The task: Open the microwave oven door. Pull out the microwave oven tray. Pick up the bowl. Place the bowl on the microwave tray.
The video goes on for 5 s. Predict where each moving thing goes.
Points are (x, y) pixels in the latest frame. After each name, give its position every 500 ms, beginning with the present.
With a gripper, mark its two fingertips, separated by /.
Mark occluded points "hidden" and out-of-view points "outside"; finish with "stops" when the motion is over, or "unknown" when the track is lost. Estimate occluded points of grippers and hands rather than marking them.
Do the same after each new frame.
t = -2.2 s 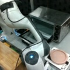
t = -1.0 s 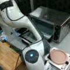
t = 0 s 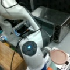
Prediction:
mint green bowl: (49, 69) (51, 61) (51, 52) (48, 46) (44, 40) (44, 36) (42, 35) (42, 34) (42, 33) stops
orange toy carrot: (50, 69) (52, 61) (52, 53) (49, 47) (45, 41) (45, 37) (43, 35) (43, 34) (43, 34) stops
gripper: outside (43, 69)/(43, 68) (45, 59)/(45, 58) (40, 53)/(40, 52) (37, 45)/(37, 45) (38, 40)/(38, 40) (36, 39)/(36, 39) (36, 37)/(36, 37) stops

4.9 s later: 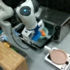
mint green bowl: (42, 33) (42, 33) (42, 33) (42, 33) (42, 33) (41, 32) (40, 30) (39, 29) (39, 29) (42, 29) (42, 29)
orange toy carrot: (43, 33) (43, 33) (43, 33) (43, 33) (43, 33) (43, 33) (41, 31) (40, 29) (40, 29) (43, 30) (44, 29)
gripper: (36, 37)/(36, 37) (36, 37)/(36, 37) (36, 37)/(36, 37) (36, 37)/(36, 37) (36, 37)/(36, 37) (36, 37)/(36, 37) (36, 36)/(36, 36) (34, 33)/(34, 32) (34, 33)/(34, 32) (37, 33)/(37, 33) (38, 33)/(38, 32)

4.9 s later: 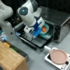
mint green bowl: (43, 29) (41, 29) stops
orange toy carrot: (44, 29) (42, 29) (42, 29) (42, 29) hidden hidden (42, 29) stops
gripper: (38, 33)/(38, 33) (37, 34)/(40, 30) (34, 32)/(39, 25) (33, 33)/(39, 26) (36, 40)/(42, 32) (38, 45)/(44, 37) (38, 47)/(43, 39) (33, 49)/(38, 40) (36, 50)/(40, 41) (38, 50)/(42, 42) (38, 51)/(42, 42)

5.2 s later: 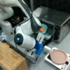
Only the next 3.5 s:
glass oven door: (35, 39) (35, 39) (35, 39) (35, 39) (35, 38) (35, 35) (38, 31) (40, 28)
gripper: (38, 51)/(42, 43) (39, 51)/(43, 42) (40, 50)/(44, 42) (40, 49)/(44, 41) (41, 47)/(45, 39) (42, 42)/(46, 34) (43, 35)/(48, 27) (46, 28)/(53, 21)

